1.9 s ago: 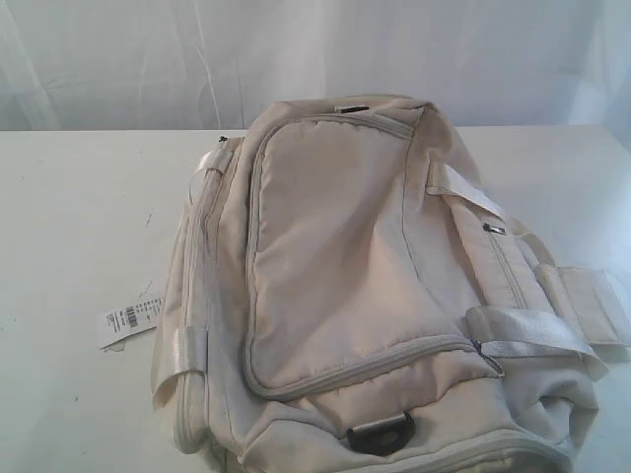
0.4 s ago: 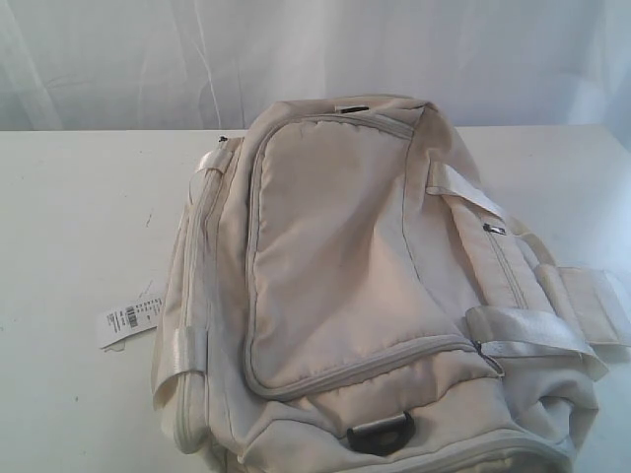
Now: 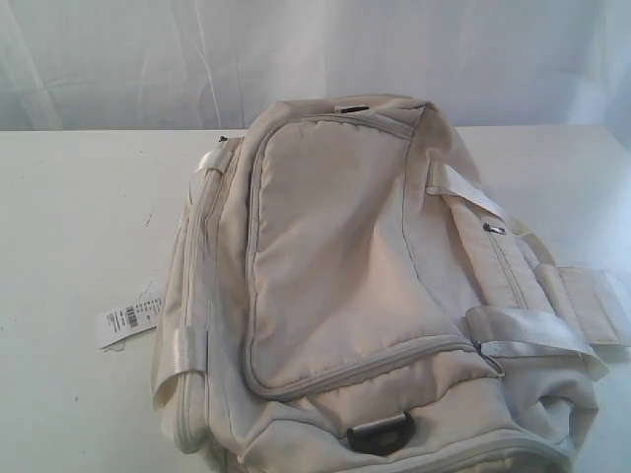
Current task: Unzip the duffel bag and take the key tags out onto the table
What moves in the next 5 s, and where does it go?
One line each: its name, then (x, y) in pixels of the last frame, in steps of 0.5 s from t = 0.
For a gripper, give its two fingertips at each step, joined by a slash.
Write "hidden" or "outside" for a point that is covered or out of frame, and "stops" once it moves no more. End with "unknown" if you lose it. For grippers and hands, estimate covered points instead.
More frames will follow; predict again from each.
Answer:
beige duffel bag: (370, 301) (370, 301) (370, 301) (370, 301) (370, 301) (370, 301) (370, 301) (369, 301) (368, 301) (340, 298) (307, 294)
left gripper: outside outside outside outside (193, 311)/(183, 333) (193, 311)/(183, 333) (212, 338)/(201, 363) (350, 387)/(311, 471) (346, 440)/(318, 471) (217, 439)/(192, 471) (113, 343)/(97, 398)
right gripper: outside outside outside outside (616, 301)/(620, 328) (493, 335)/(523, 372) (490, 298)/(507, 316) (512, 245)/(532, 274) (512, 241)/(532, 270) (513, 239)/(532, 269) (508, 230)/(525, 261)

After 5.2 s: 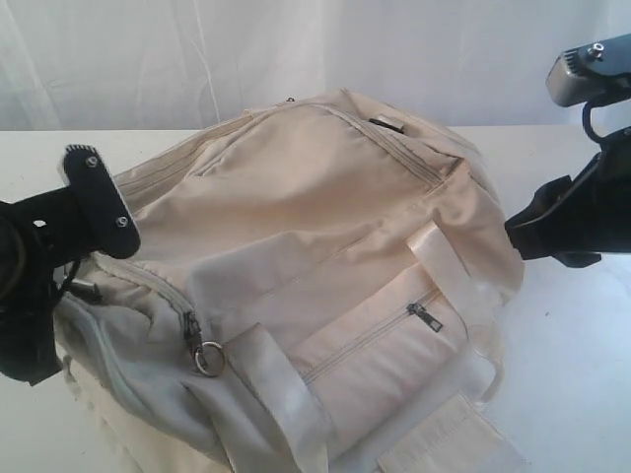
beige duffel bag: (294, 293) (288, 293) (287, 293) (287, 293) (282, 292) (274, 292) (276, 307) (276, 312) (273, 305) (271, 306) (270, 309)
left gripper: (71, 305)/(59, 369) (59, 327)/(65, 363) (109, 333)/(110, 355) (136, 330)/(132, 352) (127, 327)/(124, 349) (111, 321)/(108, 344) (60, 308)/(51, 332) (61, 295)/(48, 317) (76, 259)/(65, 278) outside outside
right gripper: (506, 226)/(523, 257) (468, 151)/(476, 180) (424, 107)/(433, 140) (409, 115)/(420, 150) (408, 126)/(425, 163) (405, 133)/(434, 174) (460, 189)/(490, 241) (476, 228)/(508, 273) (476, 236)/(508, 274) (338, 259)/(363, 290) (167, 287)/(183, 311)

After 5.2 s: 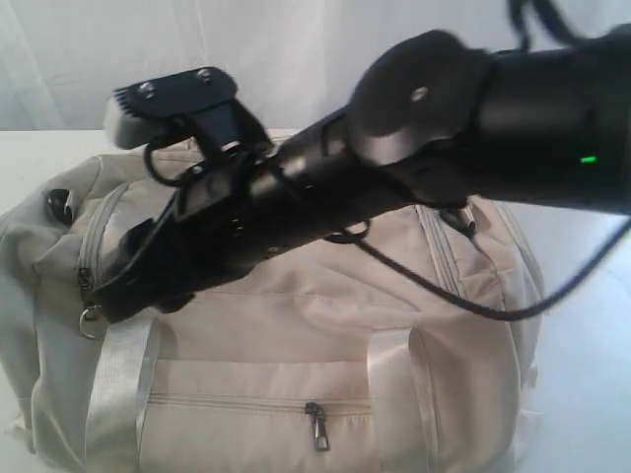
right gripper: (99, 299)/(110, 319) (69, 335)/(85, 352) (44, 355)/(59, 371) (30, 336)/(44, 353) (19, 292)/(32, 311) (36, 200)/(46, 222) (49, 155)/(56, 176) (57, 130)/(63, 150) (70, 172)/(82, 193) (75, 233)/(94, 254) (82, 272)/(103, 290)

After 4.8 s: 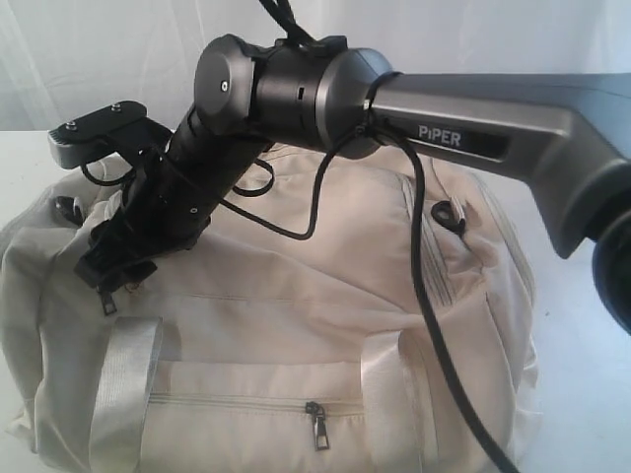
left gripper: outside outside outside outside (28, 303)/(10, 353) (76, 328)/(57, 377) (77, 314)/(75, 349) (56, 319)/(64, 353) (36, 325)/(54, 357) (18, 303)/(32, 338) (57, 275)/(64, 313)
right gripper: (79, 269)/(102, 291) (87, 276)/(104, 290) (88, 233)/(104, 247) (78, 176)/(96, 192) (83, 172)/(101, 187) (87, 137)/(105, 156) (109, 130)/(140, 158) (109, 131)/(137, 155) (109, 133)/(135, 153) (120, 139)/(144, 163) (130, 130)/(148, 163)

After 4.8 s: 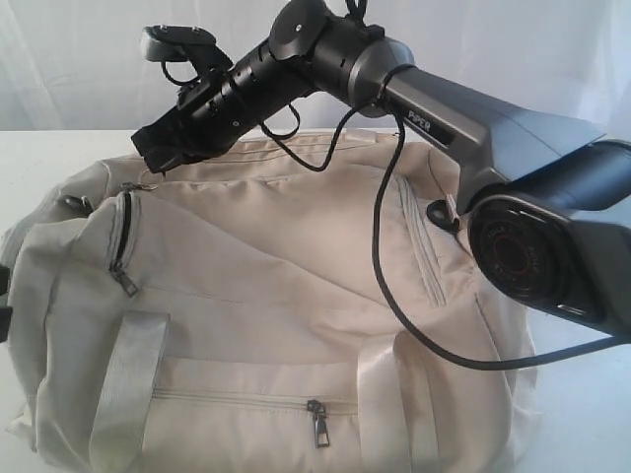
left gripper: (9, 272)/(11, 312) (128, 279)/(144, 313) (64, 281)/(83, 316) (33, 282)/(45, 326) (29, 283)/(40, 329) stops
right gripper: (134, 141)/(154, 171) (124, 113)/(140, 150) (122, 110)/(138, 144) (134, 130)/(157, 155) (178, 121)/(204, 147) (209, 122)/(238, 148) (246, 116)/(273, 144) (273, 98)/(299, 130) (286, 82)/(299, 122) (264, 147)/(274, 162) (257, 171)/(276, 179)

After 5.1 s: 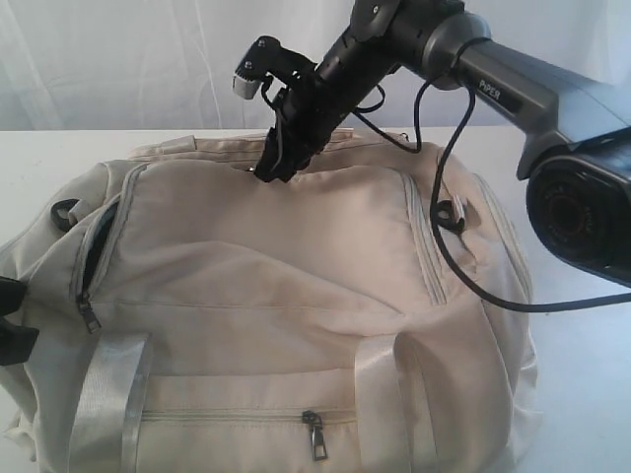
right gripper: (256, 173)/(278, 180) (252, 178)/(277, 189) (251, 175)/(277, 190) (259, 168)/(284, 185) (279, 156)/(298, 169) (308, 135)/(322, 144) (342, 113)/(358, 124) (373, 105)/(395, 116) (400, 105)/(428, 122) (427, 104)/(459, 130) (434, 129)/(465, 165)

